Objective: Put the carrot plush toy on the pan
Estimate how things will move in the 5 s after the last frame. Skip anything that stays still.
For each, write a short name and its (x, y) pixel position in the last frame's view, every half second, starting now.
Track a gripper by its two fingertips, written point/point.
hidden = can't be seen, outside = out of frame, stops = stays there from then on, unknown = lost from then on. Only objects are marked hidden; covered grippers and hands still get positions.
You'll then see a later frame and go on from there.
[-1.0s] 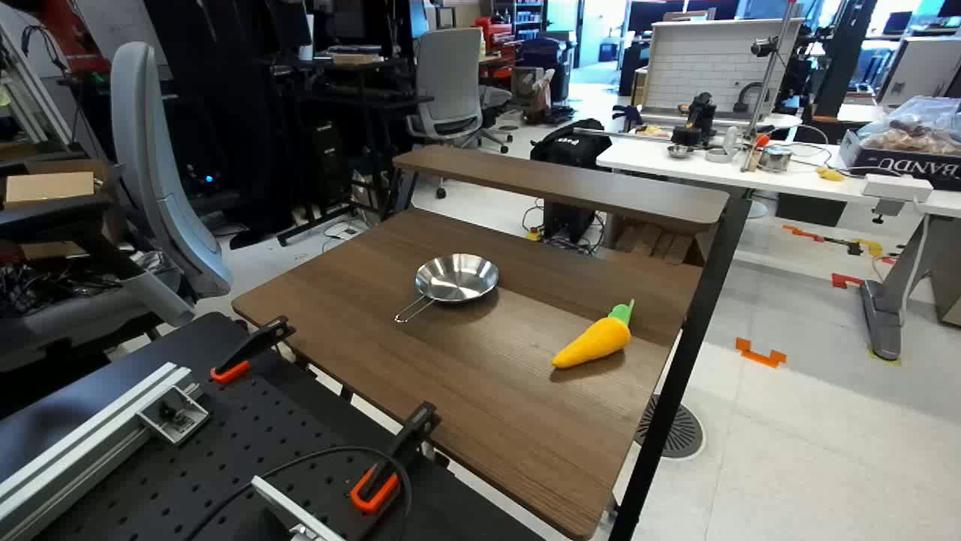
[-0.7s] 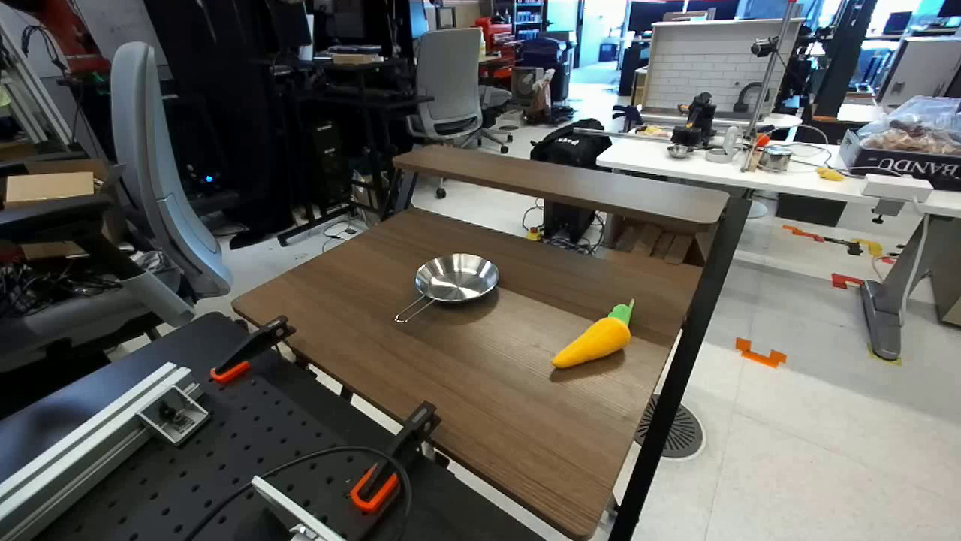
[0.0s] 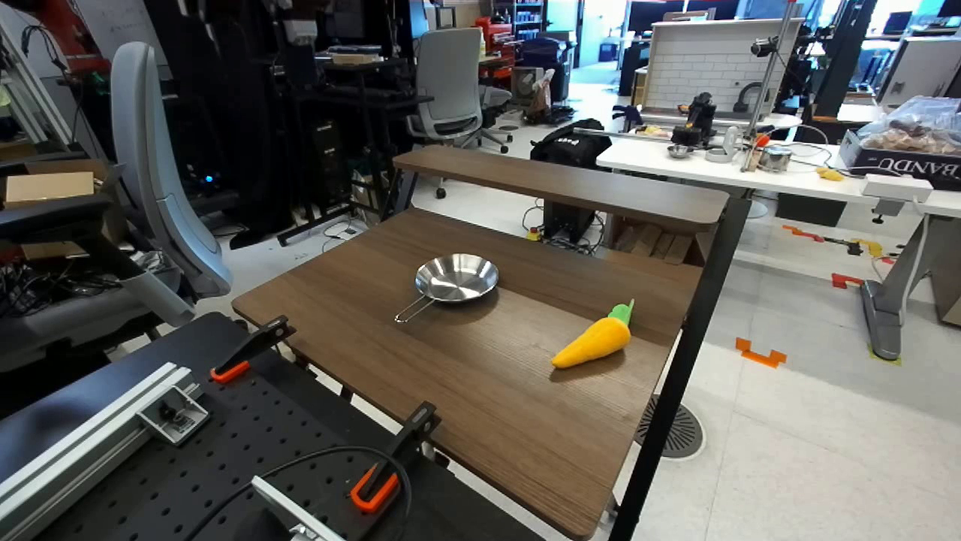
carrot plush toy: (598, 338) (598, 338) (598, 338) (598, 338) (598, 338) (598, 338) (598, 338) (598, 338) (594, 337) (592, 324) (575, 275)
gripper: (304, 80)/(245, 75) (383, 156)/(326, 140) (459, 226)/(404, 200) (537, 266)/(483, 234) (607, 298)/(551, 261) (635, 317)/(580, 281) (628, 337)/(577, 301) (623, 352)/(574, 317) (605, 360)/(571, 334) (587, 345)/(580, 340) (571, 288)/(566, 286)

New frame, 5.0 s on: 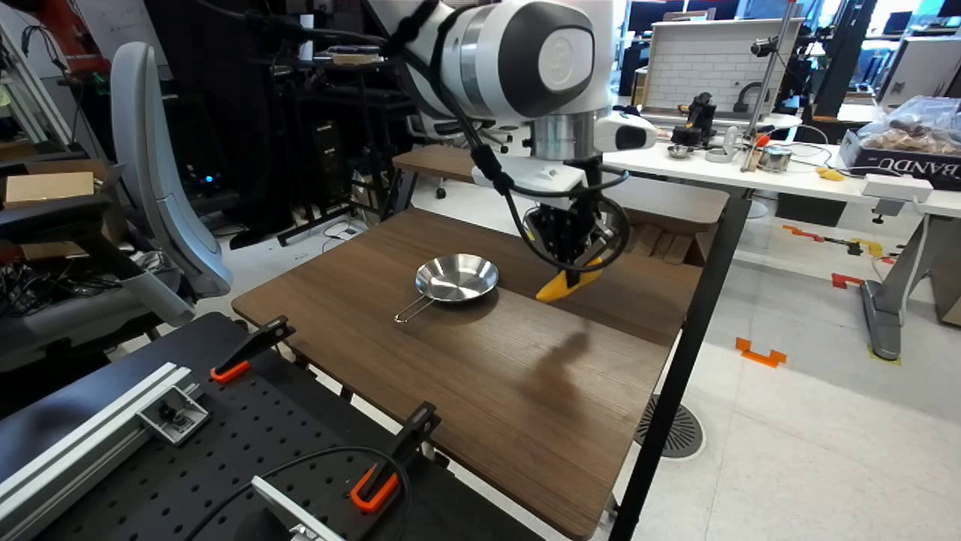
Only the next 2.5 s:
carrot plush toy: (575, 275) (515, 228) (475, 221) (465, 244) (465, 275) (464, 274)
gripper: (571, 288)/(566, 286) (514, 237)/(509, 236) (475, 229)/(471, 228) (468, 234)/(448, 229) stops

